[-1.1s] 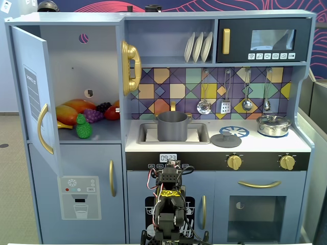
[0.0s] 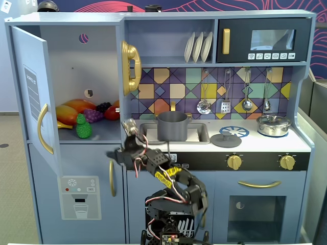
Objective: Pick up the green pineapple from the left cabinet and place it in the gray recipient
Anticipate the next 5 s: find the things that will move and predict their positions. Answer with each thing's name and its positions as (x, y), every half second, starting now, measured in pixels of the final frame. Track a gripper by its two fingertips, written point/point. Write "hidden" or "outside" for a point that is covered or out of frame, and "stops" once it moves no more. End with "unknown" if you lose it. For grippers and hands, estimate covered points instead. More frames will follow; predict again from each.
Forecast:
green toy pineapple: (83, 127) (83, 127) (83, 127) (83, 127) (83, 127) (83, 127) (81, 123) (97, 109) (127, 102) (156, 105) (171, 111)
black robot gripper: (106, 154)/(119, 149) (83, 141)/(103, 132) (75, 134)/(98, 126) (71, 135)/(93, 125) (69, 134)/(92, 125) (68, 133)/(90, 125) (70, 129)/(85, 125) (86, 115)/(102, 111) (117, 106)/(132, 104) (148, 107)/(162, 106) (159, 111)/(175, 111)

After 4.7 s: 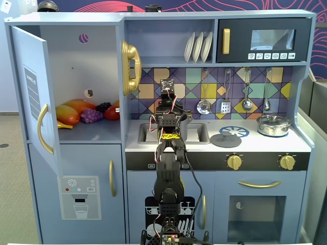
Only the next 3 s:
green toy pineapple: (168, 106) (173, 115) (176, 123) (175, 126) stops
black robot gripper: (160, 107)/(175, 107) (159, 114)/(176, 113) (159, 125)/(176, 123) (164, 150)/(174, 150) (168, 165)/(174, 165) (169, 173)/(172, 173) (169, 174)/(172, 174)

